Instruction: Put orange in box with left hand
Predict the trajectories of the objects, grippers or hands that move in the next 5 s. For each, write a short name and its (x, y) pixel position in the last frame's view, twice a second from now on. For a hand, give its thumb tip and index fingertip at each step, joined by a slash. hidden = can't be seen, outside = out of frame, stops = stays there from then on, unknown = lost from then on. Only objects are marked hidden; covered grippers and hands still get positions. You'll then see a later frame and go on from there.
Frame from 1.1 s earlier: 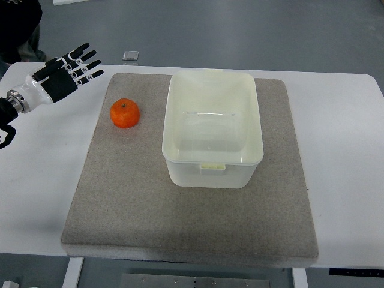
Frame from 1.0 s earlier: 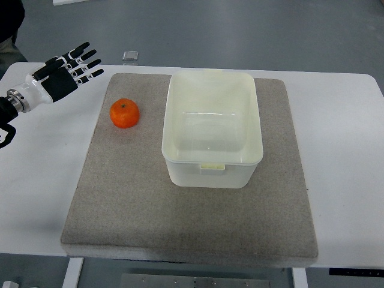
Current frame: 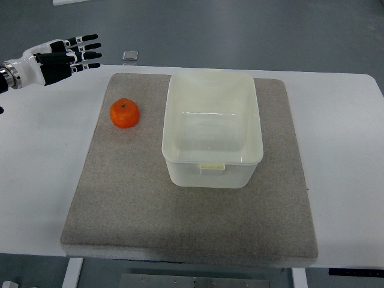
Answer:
orange: (125, 113) (125, 113) (125, 113) (126, 113) (142, 110) (179, 102) (206, 103) (197, 134) (188, 166) stops
black and white robot hand: (100, 55)/(97, 36) (104, 92)/(113, 55) (112, 120)/(131, 81) (121, 127)/(141, 96) (138, 127)/(157, 102) (172, 120)/(198, 94) (196, 109)/(224, 79) (185, 82)/(203, 39) (173, 54)/(180, 0) (116, 32)/(106, 1) (83, 38)/(98, 16)

